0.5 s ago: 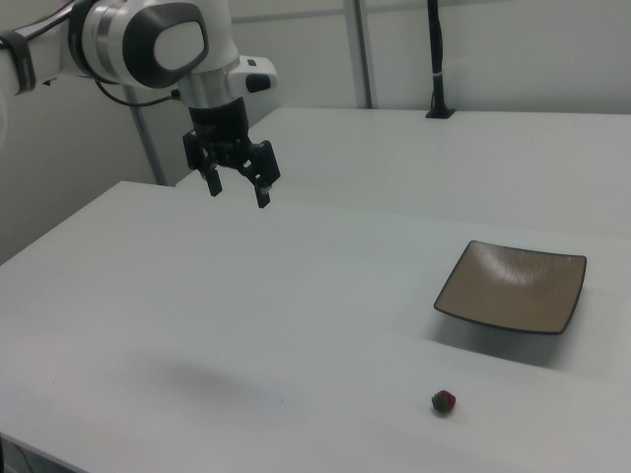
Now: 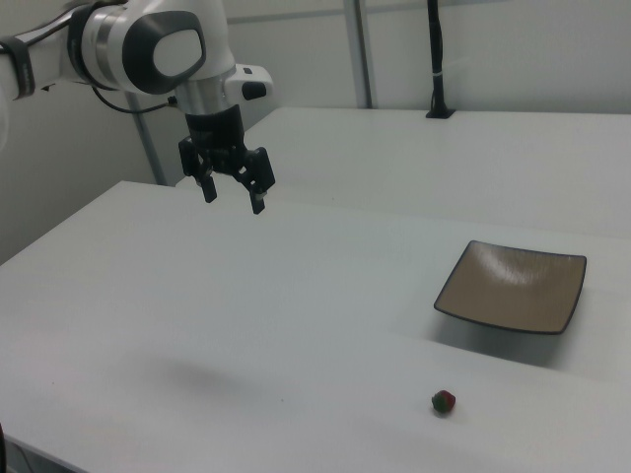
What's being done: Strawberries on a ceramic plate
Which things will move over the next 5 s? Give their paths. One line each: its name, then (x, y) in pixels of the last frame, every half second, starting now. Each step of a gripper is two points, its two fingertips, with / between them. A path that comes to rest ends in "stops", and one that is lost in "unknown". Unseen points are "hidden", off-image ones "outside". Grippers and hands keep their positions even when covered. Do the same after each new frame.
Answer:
strawberry: (444, 402) (444, 402) (444, 402) (444, 402) (444, 402) (444, 402) (444, 402) (453, 366) (465, 321) (474, 284) hidden
gripper: (259, 211)/(215, 201) (275, 216)/(230, 208) (360, 242)/(307, 235) (460, 323)/(403, 311) (474, 380)/(417, 369) (475, 405)/(419, 393) (467, 413)/(427, 404) (457, 410)/(437, 405) (476, 352)/(456, 348) (490, 289)/(471, 285) (525, 283)/(508, 278)

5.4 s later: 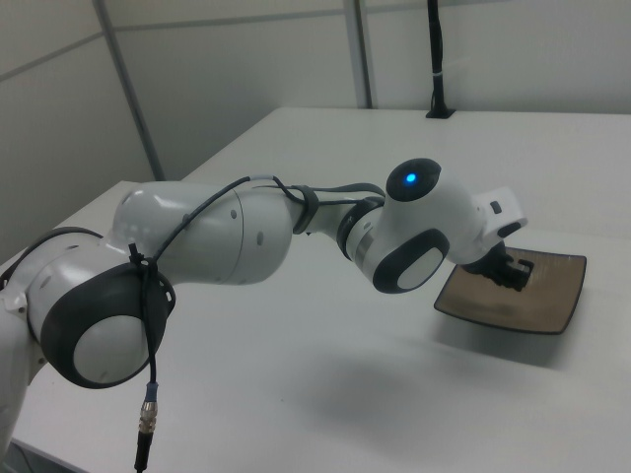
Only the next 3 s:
gripper: (519, 286)/(503, 281) (530, 286)/(488, 275) (523, 277)/(474, 263) (457, 259)/(404, 241) (340, 202)/(290, 184) (262, 173)/(215, 163) (243, 181)/(196, 172)

